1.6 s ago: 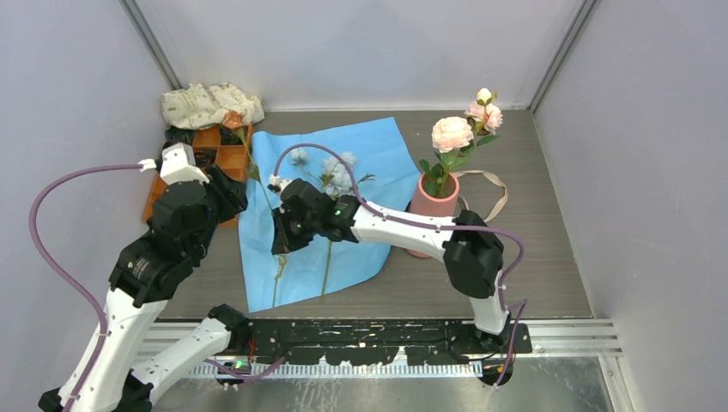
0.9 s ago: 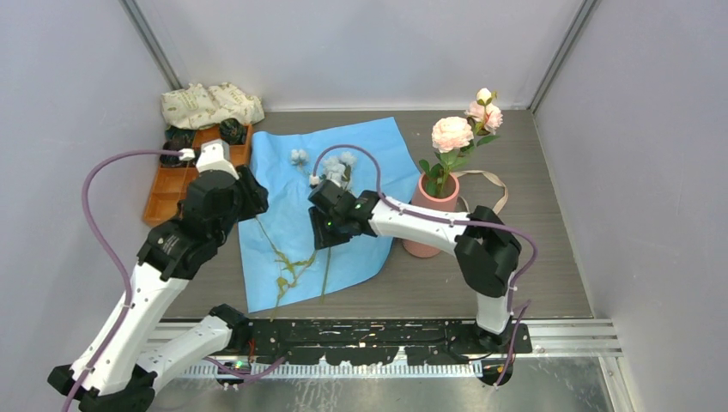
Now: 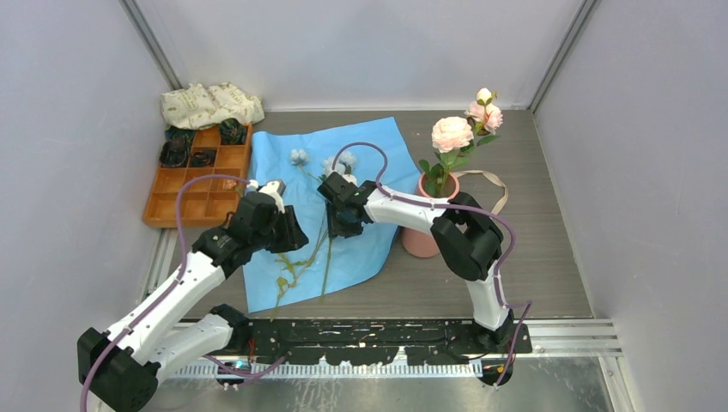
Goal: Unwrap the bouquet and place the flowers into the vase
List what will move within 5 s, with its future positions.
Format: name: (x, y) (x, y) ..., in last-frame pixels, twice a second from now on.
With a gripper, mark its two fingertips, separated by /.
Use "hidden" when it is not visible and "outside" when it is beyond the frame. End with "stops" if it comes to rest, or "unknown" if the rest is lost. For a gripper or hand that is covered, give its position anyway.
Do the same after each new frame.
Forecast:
pale blue flower spray: (330, 203) (327, 200) (328, 189) (341, 139) (371, 83) (444, 54) (467, 63) (440, 89) (439, 137) (432, 150) (430, 152)
long-stemmed orange rose: (268, 231) (268, 231) (270, 229) (278, 220) (284, 213) stops
leafy orange rose: (323, 221) (322, 220) (323, 215) (330, 196) (334, 182) stops
robot's left gripper: (298, 240)/(307, 239) (299, 241)/(308, 240) (300, 241)/(308, 240) (300, 239)/(308, 237) (299, 238)/(308, 237) (300, 235)/(309, 234) (302, 230)/(310, 229) (302, 230)/(310, 229) (302, 230)/(310, 229) (301, 230)/(309, 229) (278, 210)/(287, 208)
robot's right gripper: (333, 237)/(345, 236) (327, 238)/(336, 238) (343, 220)/(344, 220) (377, 168)/(378, 168) (379, 129)/(380, 129) (459, 83)/(461, 84) (447, 120)/(449, 120) (446, 158)/(448, 158) (432, 185)/(449, 185) (435, 180)/(456, 180) (404, 144)/(426, 139)

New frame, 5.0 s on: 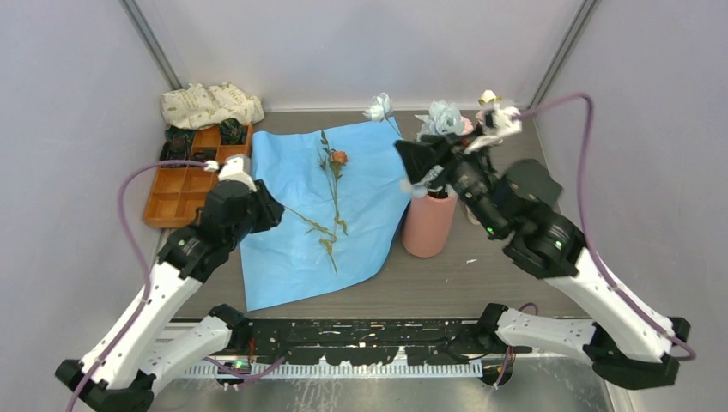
long-stemmed orange rose: (284, 213) (284, 213) (284, 213) (284, 213) (284, 213) (286, 213) (295, 213) (308, 214) (312, 219) (313, 226) (313, 228)
leafy orange rose: (334, 182) (334, 182) (334, 182) (334, 182) (334, 182) (334, 182) (336, 188) (327, 195) (325, 202) (336, 209) (340, 212)
robot's left gripper: (272, 208)/(282, 206) (226, 215)/(236, 210) (229, 217)/(239, 212) (253, 227)/(263, 223) (270, 233)/(278, 229) (279, 224)/(286, 221) (286, 219)/(290, 217) (300, 212)/(303, 211) (314, 214)/(317, 213) (308, 218)/(310, 217) (301, 207)/(304, 206)
robot's right gripper: (393, 142)/(416, 136) (312, 200)/(332, 195) (316, 213)/(333, 208) (335, 197)/(351, 195) (327, 199)/(342, 196) (335, 196)/(338, 195) (338, 200)/(339, 200) (330, 206)/(330, 206) (321, 219)/(328, 216) (325, 213)/(341, 210) (326, 216)/(345, 214)

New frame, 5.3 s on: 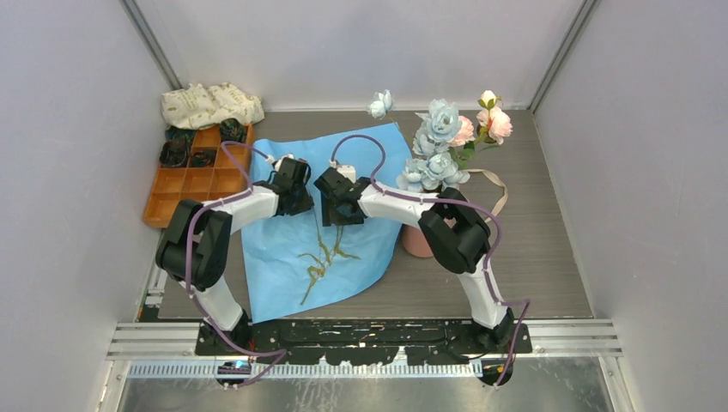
robot's left gripper: (304, 208)/(307, 207) (306, 209)/(308, 208) (308, 208)/(310, 207) (308, 208)/(311, 207) (311, 207)/(313, 206) (316, 207)/(318, 207) (317, 212)/(319, 212) (323, 216)/(325, 215) stops
robot's right gripper: (330, 223)/(350, 222) (319, 219)/(338, 220) (313, 220)/(330, 221) (315, 221)/(331, 220) (316, 221)/(332, 221) (319, 223)/(321, 223) (321, 227)/(329, 227) (333, 241)/(350, 239) (337, 249)/(355, 248) (325, 246)/(341, 246) (319, 239)/(331, 239)

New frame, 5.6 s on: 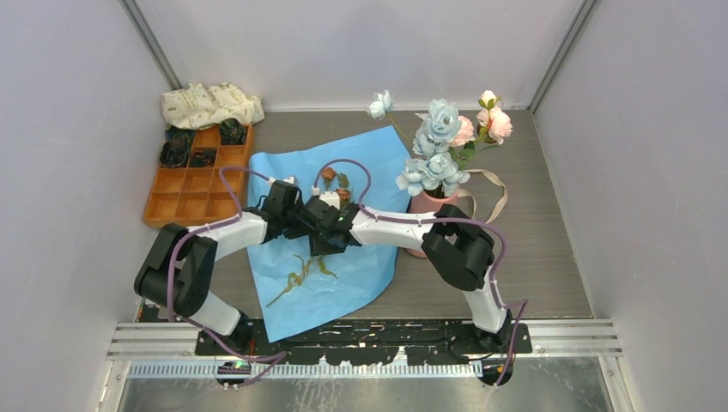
long-stemmed orange rose: (308, 236) (304, 234) (300, 233) (293, 236) (292, 236) (292, 236) (292, 236) (295, 236) (299, 236) (303, 236) (305, 236)
robot's left gripper: (313, 232)/(314, 232) (312, 233)/(313, 232) (305, 231)/(307, 230) (276, 219)/(286, 216) (280, 212)/(297, 209) (286, 232)/(310, 229) (292, 245)/(317, 245) (294, 252)/(319, 253) (308, 248)/(318, 249) (315, 246)/(318, 247) (315, 247)/(323, 248)
robot's right gripper: (316, 251)/(329, 250) (316, 252)/(332, 251) (313, 252)/(325, 250) (295, 242)/(312, 240) (343, 240)/(361, 239) (345, 215)/(365, 212) (375, 212)/(392, 203) (387, 212)/(403, 204) stops

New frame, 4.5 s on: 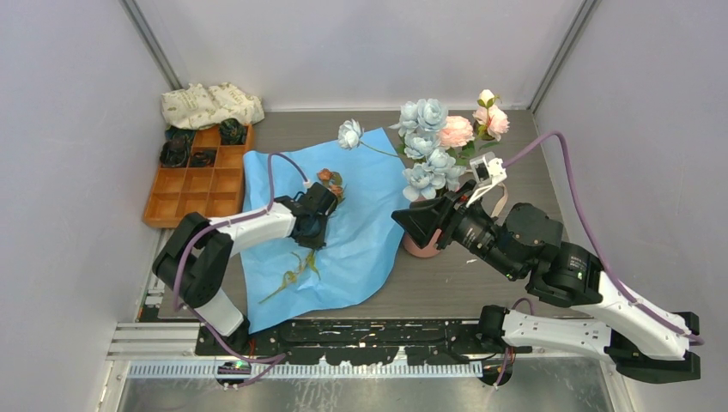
long-stemmed orange rose: (304, 236) (305, 236) (311, 230) (318, 223) (317, 207) (285, 137) (316, 55) (473, 80) (515, 93) (502, 91) (487, 91)
leafy orange rose: (325, 223) (326, 223) (331, 217) (334, 210) (327, 192) (290, 122) (315, 49) (465, 91) (513, 100) (501, 95) (486, 93)
robot's left gripper: (315, 246)/(319, 247) (315, 247)/(323, 248) (320, 240)/(328, 241) (326, 234)/(328, 235) (325, 217)/(325, 217) (299, 164)/(299, 164) (334, 102)/(335, 103) (452, 159)/(452, 160) (487, 161)/(487, 162) (484, 150)/(484, 151) (464, 139)/(465, 140)
robot's right gripper: (390, 212)/(406, 204) (389, 212)/(405, 204) (383, 214)/(399, 206) (376, 215)/(393, 207) (374, 214)/(390, 206) (391, 210)/(407, 202) (450, 198)/(466, 194) (492, 202)/(507, 200) (531, 205)/(547, 205) (529, 208)/(547, 208) (521, 208)/(539, 207)

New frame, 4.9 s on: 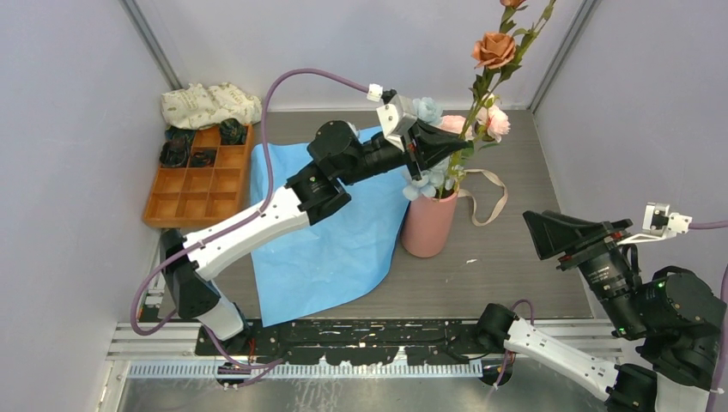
long-stemmed orange rose: (488, 89) (476, 107) (464, 121) (453, 130) (427, 211) (432, 213) (444, 209) (453, 207) stops
leafy orange rose: (487, 91) (479, 107) (468, 118) (456, 125) (416, 198) (421, 202) (436, 201) (448, 201) stops
robot's left gripper: (466, 139)/(466, 140) (456, 153)/(457, 154) (453, 166)/(453, 166) (448, 171)/(448, 172) (443, 183)/(453, 197) (429, 180)/(442, 196) (429, 179)/(444, 195) (430, 166)/(445, 184) (351, 130)/(372, 146) (253, 137)/(283, 138) (228, 146)/(258, 145)
robot's right gripper: (522, 208)/(540, 207) (516, 208)/(534, 207) (506, 207)/(526, 206) (499, 208)/(520, 206) (480, 207)/(503, 205) (475, 206)/(498, 204) (472, 207)/(495, 205) (469, 207)/(492, 204) (515, 179)/(546, 183) (525, 142)/(571, 164) (555, 160)/(597, 185)

